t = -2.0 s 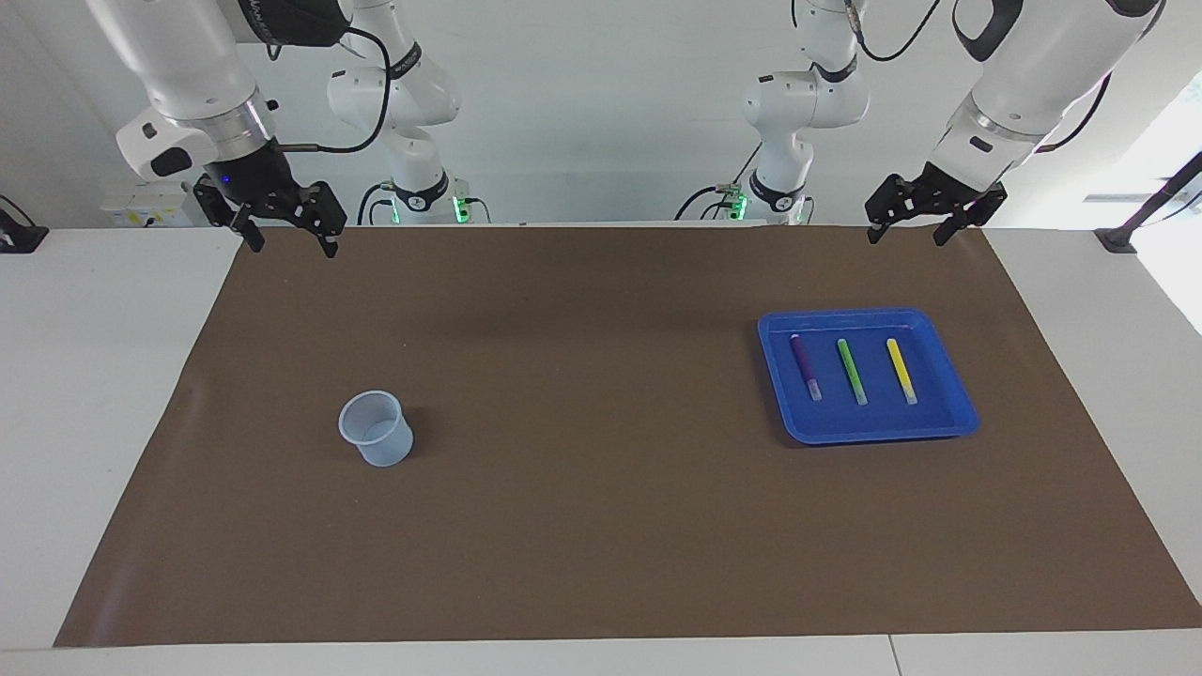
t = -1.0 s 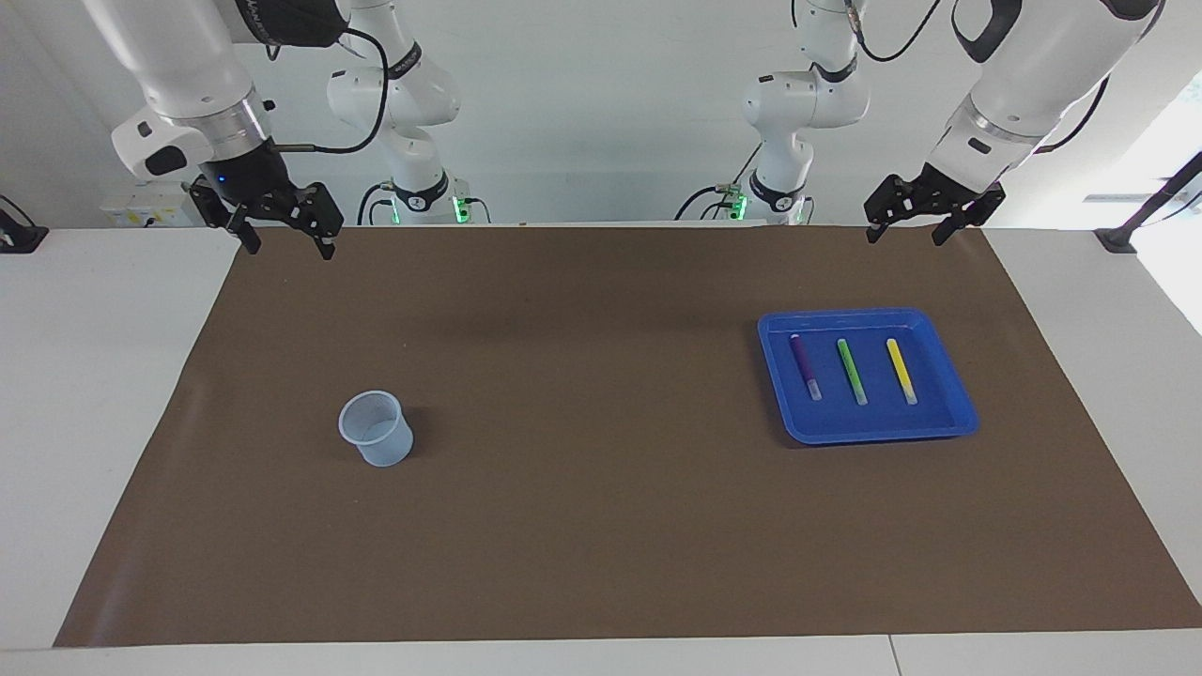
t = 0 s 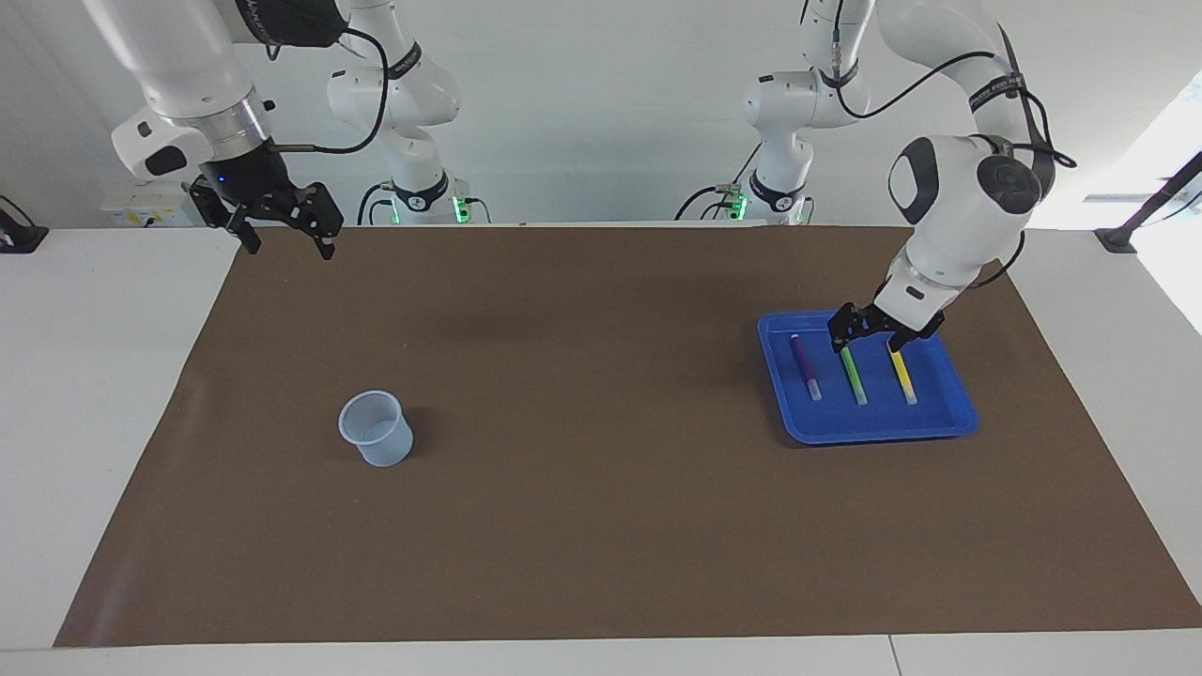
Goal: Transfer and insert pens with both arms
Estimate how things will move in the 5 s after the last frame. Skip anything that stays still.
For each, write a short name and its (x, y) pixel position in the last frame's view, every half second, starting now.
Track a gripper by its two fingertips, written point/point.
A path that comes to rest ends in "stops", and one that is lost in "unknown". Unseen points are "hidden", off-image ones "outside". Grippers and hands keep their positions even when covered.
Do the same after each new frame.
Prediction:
purple pen: (806, 366) (806, 366) (806, 366) (806, 366) (807, 366) (811, 366) (813, 363) (807, 343) (733, 314) (630, 283) (584, 271)
robot's left gripper: (835, 349)/(887, 348) (822, 377)/(872, 375) (813, 394)/(857, 392) (808, 396)/(848, 394) (803, 395)/(833, 393) (813, 395)/(821, 394) (813, 394)/(822, 394) (817, 369)/(824, 366) (741, 335)/(743, 328) (649, 312)/(649, 303) (592, 297)/(590, 289)
robot's right gripper: (258, 249)/(327, 255) (258, 249)/(327, 255) (258, 249)/(327, 255) (256, 249)/(325, 256) (248, 249)/(316, 256) (248, 250)/(316, 257) (248, 250)/(316, 257) (250, 250)/(319, 256) (307, 258)/(367, 266) (423, 252)/(458, 264) (511, 241)/(546, 256)

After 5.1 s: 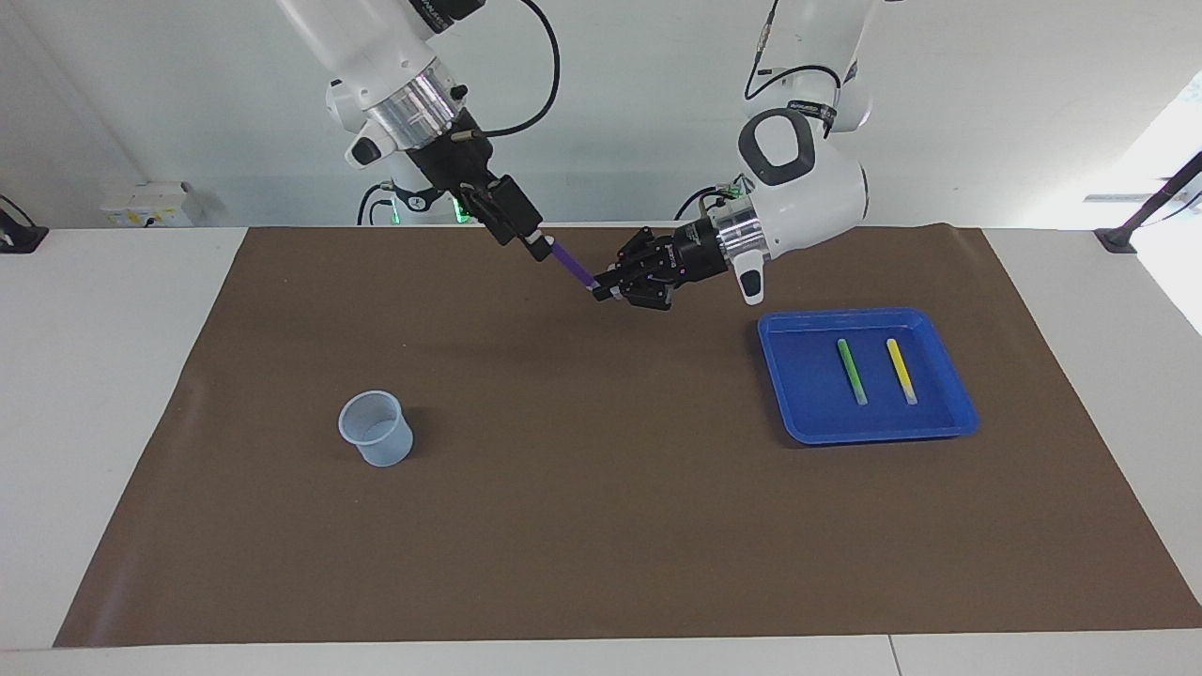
purple pen: (580, 270) (583, 271) (586, 273) (585, 275) (586, 277) (561, 285) (479, 301) (415, 326) (359, 355) (358, 382) (369, 395)
robot's left gripper: (592, 297)/(591, 288) (597, 296)/(595, 287) (598, 297)/(596, 288) (596, 297)/(594, 289) (597, 299)/(594, 290) (605, 315)/(594, 278) (658, 332)/(651, 288) (728, 338)/(743, 304) (844, 345)/(879, 328) (864, 368)/(915, 365) (846, 385)/(896, 385)
robot's right gripper: (511, 243)/(545, 258) (530, 238)/(568, 253) (545, 242)/(576, 251) (548, 255)/(572, 262) (555, 259)/(563, 261) (540, 267)/(549, 269) (429, 300)/(442, 300) (341, 328)/(355, 327) (343, 368)/(357, 367) (344, 379)/(357, 378) (351, 381)/(364, 380)

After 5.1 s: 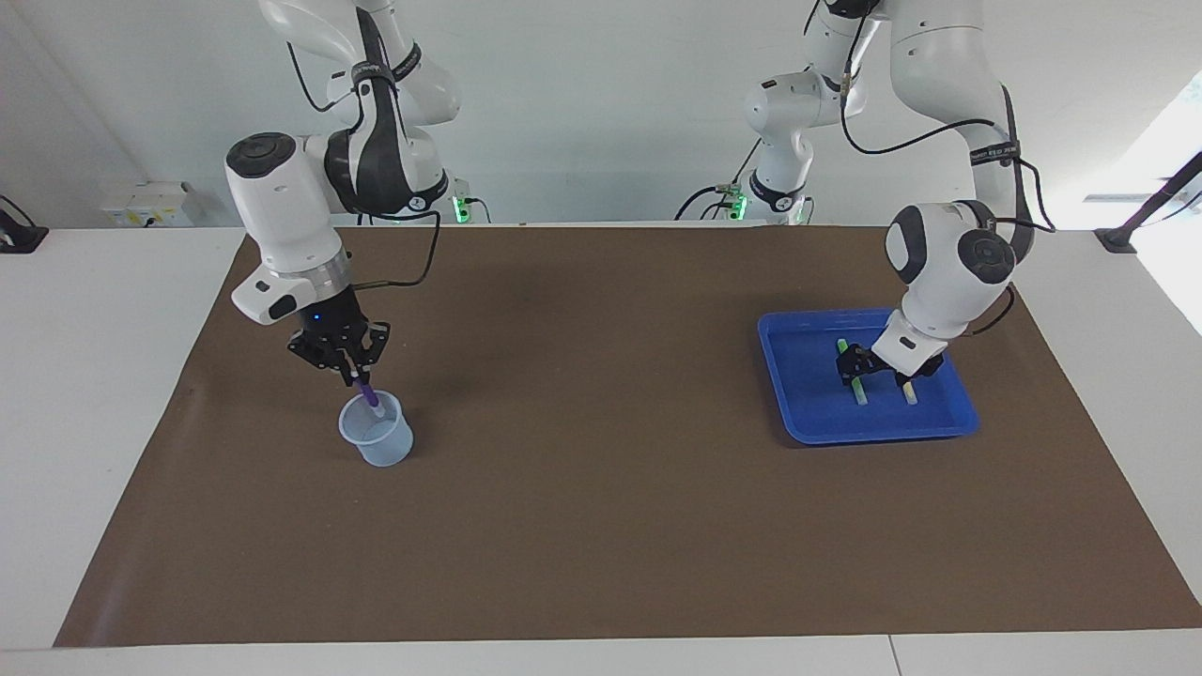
green pen: (853, 372) (853, 372) (853, 372) (854, 371) (857, 368) (821, 349) (721, 300) (647, 277) (591, 267) stops
robot's left gripper: (844, 384)/(894, 385) (834, 382)/(875, 382) (837, 385)/(864, 384) (847, 385)/(855, 385) (853, 382)/(861, 381) (811, 363)/(815, 358) (726, 317)/(727, 309) (630, 291)/(629, 283) (595, 287)/(593, 278) stops
robot's right gripper: (352, 382)/(365, 381) (357, 387)/(370, 386) (361, 392)/(377, 390) (333, 387)/(386, 382) (293, 322)/(361, 319) (278, 265)/(347, 265) (270, 257)/(340, 258) (334, 243)/(399, 236) (445, 236)/(507, 229) (504, 263)/(567, 255) (533, 281)/(593, 274)

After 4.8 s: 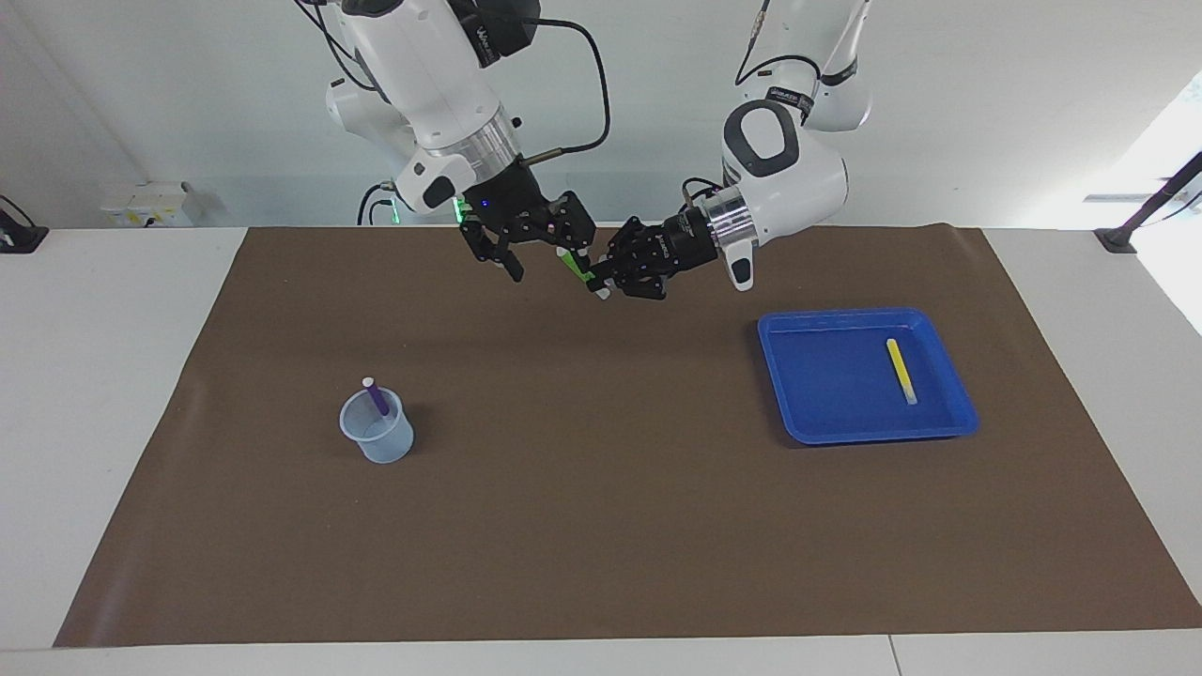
green pen: (584, 272) (584, 275) (584, 276) (584, 276) (583, 282) (527, 304) (402, 359) (367, 388) (350, 408) (354, 417) (357, 422)
robot's left gripper: (586, 289)/(583, 280) (587, 291)/(584, 282) (585, 292)/(582, 283) (585, 293)/(582, 284) (584, 293)/(580, 283) (596, 313)/(577, 268) (636, 330)/(624, 286) (740, 351)/(745, 312) (843, 358)/(865, 331) (896, 380)/(943, 369) (885, 398)/(931, 396)
robot's right gripper: (521, 278)/(583, 270) (535, 281)/(591, 275) (538, 275)/(590, 269) (560, 274)/(575, 273) (561, 274)/(572, 273) (508, 299)/(519, 297) (381, 354)/(394, 351) (348, 380)/(360, 376) (331, 396)/(342, 392) (339, 410)/(350, 406) (342, 415)/(353, 412)

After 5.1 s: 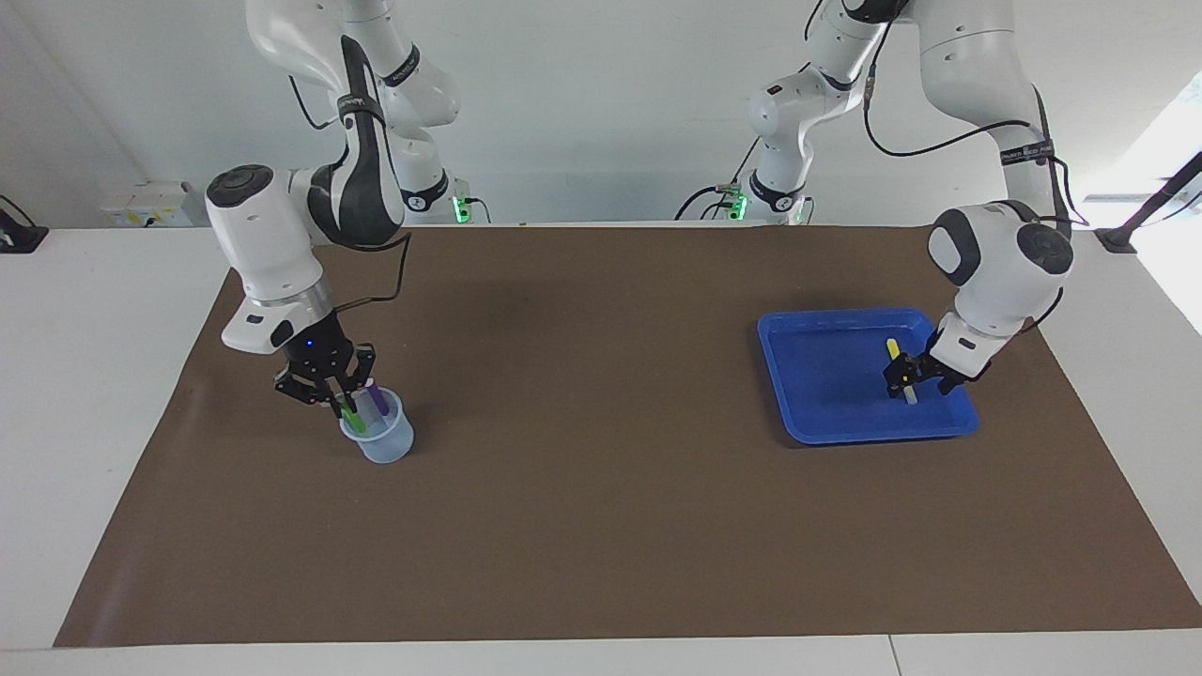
yellow pen: (901, 372) (901, 372) (901, 372) (901, 372) (900, 368) (901, 354) (776, 308) (682, 281) (619, 273) (580, 270) (575, 270)
robot's left gripper: (883, 398)/(929, 397) (873, 388)/(917, 389) (879, 386)/(914, 386) (895, 389)/(904, 389) (911, 389)/(920, 389) (885, 362)/(891, 359) (779, 325)/(782, 319) (685, 301)/(685, 293) (601, 291)/(600, 282) (583, 290)/(581, 281) (580, 290)/(577, 281)
robot's right gripper: (342, 416)/(353, 412) (339, 415)/(350, 411) (330, 417)/(359, 407) (298, 415)/(363, 397) (279, 349)/(346, 343) (266, 274)/(335, 274) (266, 266)/(336, 266) (406, 251)/(469, 248) (474, 246)/(528, 250) (512, 240)/(566, 245) (524, 251)/(573, 255)

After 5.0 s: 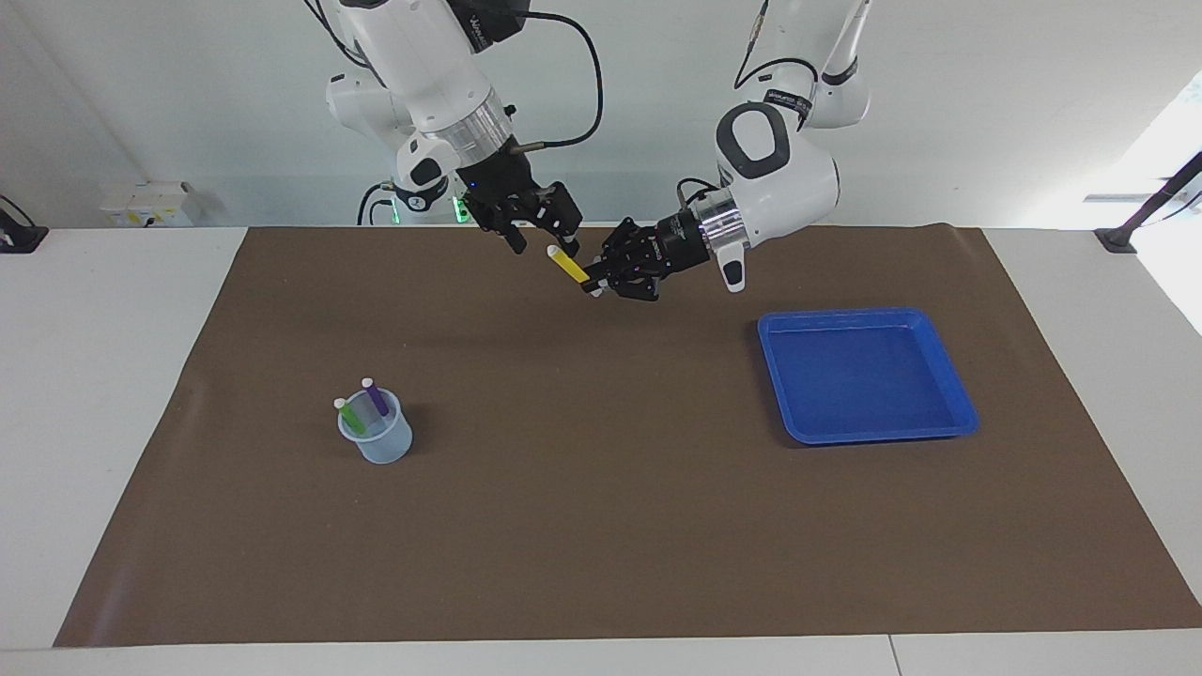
yellow pen: (575, 270) (573, 272) (571, 272) (541, 283) (461, 309) (370, 387) (366, 411) (369, 427) (372, 434) stops
robot's left gripper: (580, 290)/(577, 281) (577, 290)/(575, 281) (576, 294)/(571, 277) (603, 317)/(586, 268) (708, 342)/(704, 298) (788, 348)/(805, 313) (889, 284)/(944, 269) (908, 232)/(977, 232) (870, 238)/(937, 240) (887, 245)/(954, 244) (876, 251)/(941, 252)
robot's right gripper: (524, 251)/(573, 254) (549, 257)/(559, 258) (547, 258)/(557, 258) (515, 271)/(525, 272) (387, 314)/(399, 312) (345, 376)/(358, 373) (353, 406)/(365, 403) (356, 418)/(368, 415) (359, 421)/(371, 418) (327, 424)/(384, 410) (279, 357)/(348, 347)

